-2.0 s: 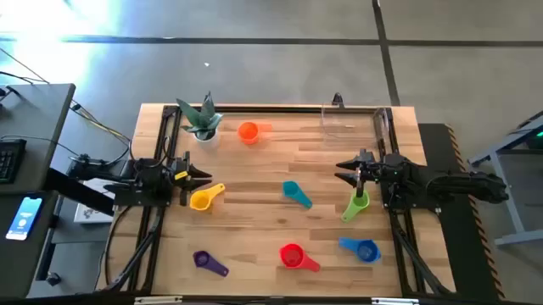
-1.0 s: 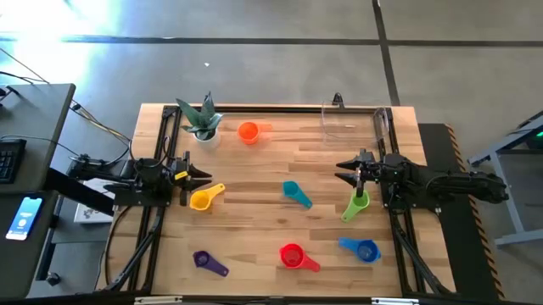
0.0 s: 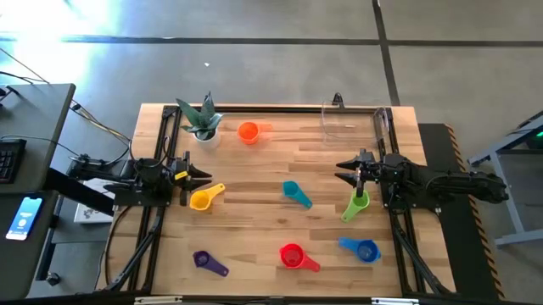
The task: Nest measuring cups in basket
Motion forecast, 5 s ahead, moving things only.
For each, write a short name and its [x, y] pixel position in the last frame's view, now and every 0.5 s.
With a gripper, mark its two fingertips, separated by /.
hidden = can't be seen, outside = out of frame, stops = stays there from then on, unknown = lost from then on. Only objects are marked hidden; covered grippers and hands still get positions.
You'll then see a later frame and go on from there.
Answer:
robot's left gripper: [212, 177]/[212, 181] [212, 177]/[212, 181] [212, 177]/[212, 181] [212, 177]/[212, 181] [212, 178]/[212, 180] [212, 174]/[212, 176] [209, 165]/[209, 168] [217, 149]/[218, 153] [236, 127]/[238, 132] [253, 118]/[256, 123] [267, 121]/[272, 128]

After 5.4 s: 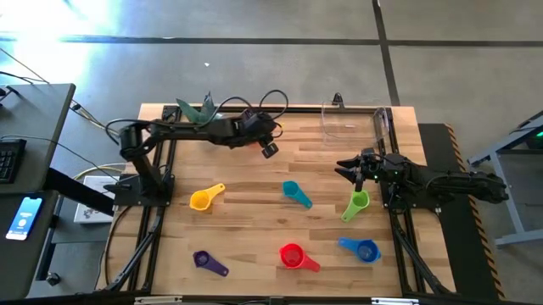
orange measuring cup: [252, 132] [252, 132] [252, 132] [253, 132] [255, 135] [255, 138] [255, 142] hidden hidden hidden [264, 204]
robot's left gripper: [268, 127]/[271, 133] [260, 131]/[264, 136] [254, 128]/[258, 133] [252, 130]/[257, 135] [252, 138]/[256, 142] [254, 143]/[256, 145] [257, 151]/[257, 152] [254, 172]/[254, 172] [252, 198]/[252, 199] [258, 206]/[258, 206] [258, 216]/[258, 217]

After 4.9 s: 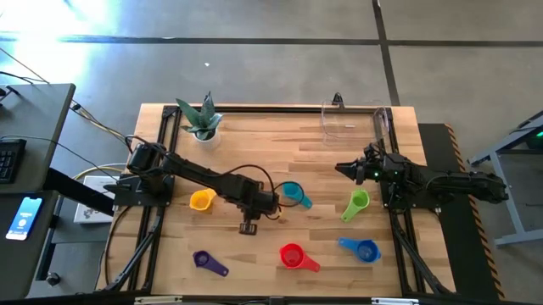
robot's left gripper: [258, 214]/[258, 215] [259, 218]/[259, 219] [260, 216]/[259, 220] [261, 214]/[260, 221] [260, 209]/[259, 216] [258, 193]/[257, 200] [259, 178]/[258, 185] [245, 165]/[246, 174] [227, 176]/[228, 184] [220, 183]/[220, 191] [217, 182]/[218, 190]
robot's right gripper: [334, 167]/[336, 165] [334, 168]/[336, 166] [334, 168]/[336, 166] [334, 168]/[336, 166] [335, 168]/[335, 166] [341, 164]/[338, 160] [339, 164]/[337, 156] [317, 187]/[318, 180] [302, 208]/[303, 202] [287, 214]/[289, 205] [286, 237]/[289, 227]

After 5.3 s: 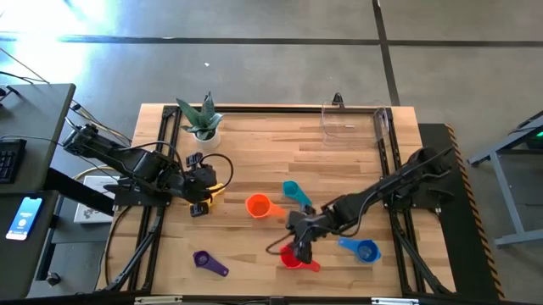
red measuring cup: [298, 258] [298, 258] [298, 258] [299, 257] [295, 247] [281, 225] [266, 203] [264, 201] [264, 204] stops
robot's right gripper: [288, 247]/[289, 236] [289, 249]/[290, 238] [291, 249]/[293, 238] [296, 248]/[298, 239] [296, 245]/[296, 244] [281, 230]/[281, 230] [263, 193]/[263, 193] [261, 189]/[261, 189] [261, 195]/[261, 195] stops

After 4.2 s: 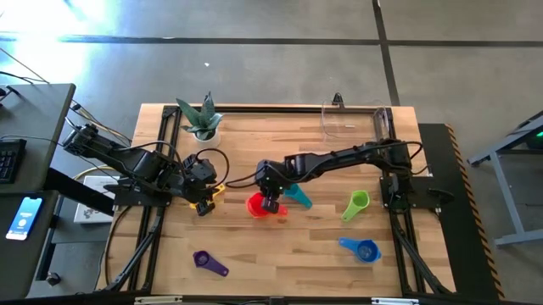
robot's left gripper: [217, 182]/[220, 189] [217, 182]/[220, 189] [217, 182]/[220, 189] [217, 182]/[220, 189] [217, 182]/[219, 189] [217, 182]/[219, 189] [215, 188]/[217, 195] [206, 197]/[210, 203] [197, 202]/[202, 206] [200, 203]/[205, 207] [205, 201]/[210, 205]
robot's right gripper: [261, 196]/[261, 196] [262, 196]/[262, 196] [261, 198]/[262, 194] [272, 195]/[273, 192] [277, 202]/[279, 198] [277, 206]/[279, 203] [275, 203]/[276, 200] [261, 190]/[263, 186] [254, 177]/[256, 173] stops

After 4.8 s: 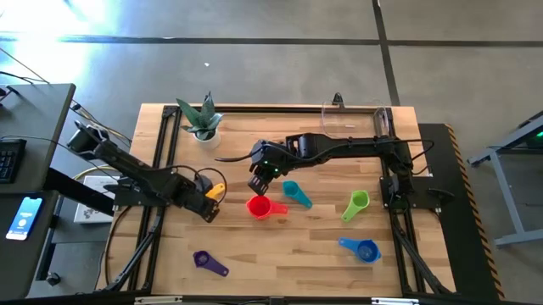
yellow measuring cup: [206, 197] [213, 198] [220, 199] [227, 200] [247, 193] [257, 193] [260, 199] [264, 204] stops
robot's left gripper: [205, 203]/[209, 207] [206, 201]/[210, 206] [209, 205]/[209, 205] [226, 209]/[227, 209] [250, 204]/[250, 204] [257, 201]/[258, 201] [261, 210]/[261, 210] [261, 212]/[261, 213] [260, 212]/[261, 215] [255, 202]/[256, 205] [244, 176]/[244, 180]
robot's right gripper: [255, 174]/[257, 171] [255, 174]/[258, 171] [256, 174]/[258, 171] [259, 163]/[262, 160] [261, 143]/[265, 140] [263, 142]/[266, 139] [264, 142]/[267, 140] [265, 143]/[268, 140] [265, 143]/[268, 140] [287, 155]/[290, 152] [293, 164]/[295, 160]

